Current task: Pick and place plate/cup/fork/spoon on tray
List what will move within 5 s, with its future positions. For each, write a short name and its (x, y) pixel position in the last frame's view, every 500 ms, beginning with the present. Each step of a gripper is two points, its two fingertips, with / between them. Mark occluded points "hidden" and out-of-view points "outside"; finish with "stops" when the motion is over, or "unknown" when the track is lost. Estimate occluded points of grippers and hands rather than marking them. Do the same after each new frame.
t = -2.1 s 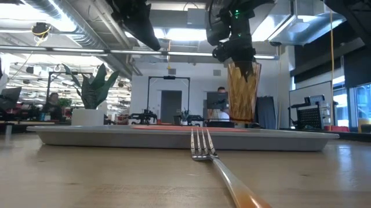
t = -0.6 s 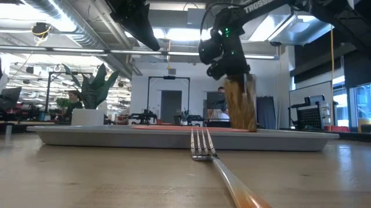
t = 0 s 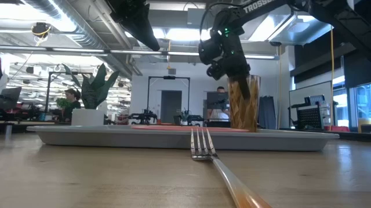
robot's left gripper: (159, 49)/(159, 49) (159, 49)/(159, 49) (157, 50)/(157, 50) (95, 66)/(95, 66) outside outside outside outside outside outside outside
robot's right gripper: (245, 98)/(246, 99) (233, 87)/(234, 88) (233, 69)/(234, 70) (240, 29)/(239, 32) (250, 1)/(247, 5) outside outside stops

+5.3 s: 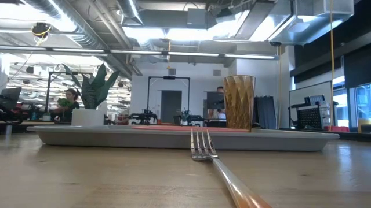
spoon with orange handle: hidden hidden (6, 103) (50, 105) (83, 113) (97, 123) (106, 127) stops
robot's left gripper: outside outside outside (75, 105)/(75, 105) (98, 112)/(98, 112) (97, 123)/(97, 123) (93, 128)/(93, 128) (97, 121)/(97, 121) (100, 68)/(100, 68) (39, 30)/(39, 30) outside
robot's right gripper: outside outside outside outside outside outside outside outside outside/(263, 6) (248, 9)/(249, 18) (210, 28)/(215, 37)

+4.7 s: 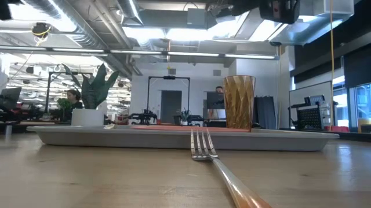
robot's left gripper: (9, 18)/(9, 18) outside outside outside outside outside outside outside outside outside outside
robot's right gripper: (230, 3)/(233, 13) (206, 48)/(211, 56) (201, 92)/(210, 101) (194, 46)/(205, 65) (200, 59)/(213, 73) (227, 95)/(243, 105) (198, 117)/(218, 122) (208, 142)/(227, 144) (204, 166)/(222, 166) (205, 174)/(224, 174) (200, 172)/(218, 172)

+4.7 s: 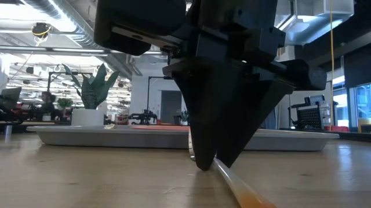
fork with orange handle: (227, 173) (225, 173) (219, 174) (235, 176) (249, 135) (163, 104) (141, 113) (138, 114) (141, 114) (143, 113) (117, 99)
robot's left gripper: outside outside outside outside outside outside outside outside (27, 23)/(18, 19) (66, 32)/(59, 33) (57, 35)/(49, 35)
robot's right gripper: (205, 175)/(224, 174) (199, 176)/(219, 175) (189, 175)/(209, 175) (200, 174)/(203, 174) (161, 121)/(161, 121) (133, 101)/(133, 101) (118, 99)/(118, 99) (112, 95)/(112, 95) (111, 93)/(111, 93) (113, 92)/(113, 92) (110, 84)/(110, 84)

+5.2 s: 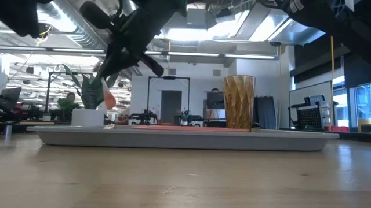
fork with orange handle: (106, 94) (107, 112) (116, 122) (117, 123) (121, 125) (125, 127) (123, 127) (121, 127) stops
robot's left gripper: (38, 36)/(29, 35) (1, 30)/outside outside outside outside outside outside outside outside outside outside
robot's right gripper: (101, 78)/(101, 78) (106, 99)/(106, 99) (116, 120)/(116, 120) (114, 118)/(116, 119) (121, 123)/(122, 123) (128, 126)/(130, 127) (126, 126)/(128, 127) (124, 127)/(126, 128) (124, 127)/(125, 127) (118, 122)/(121, 124) (112, 95)/(115, 96)

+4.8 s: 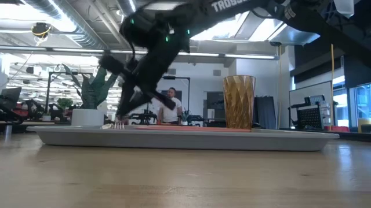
robot's left gripper: outside (29, 15)/(20, 13) (93, 41)/(93, 41) (122, 92)/(122, 92) (129, 117)/(129, 117) (127, 136)/(127, 136) (119, 136)/(119, 136) (109, 115)/(109, 115) (106, 128)/(106, 128) (106, 130)/(106, 130) (107, 136)/(107, 136)
robot's right gripper: (116, 116)/(118, 117) (151, 68)/(153, 69) (201, 22)/(202, 22) outside outside stops

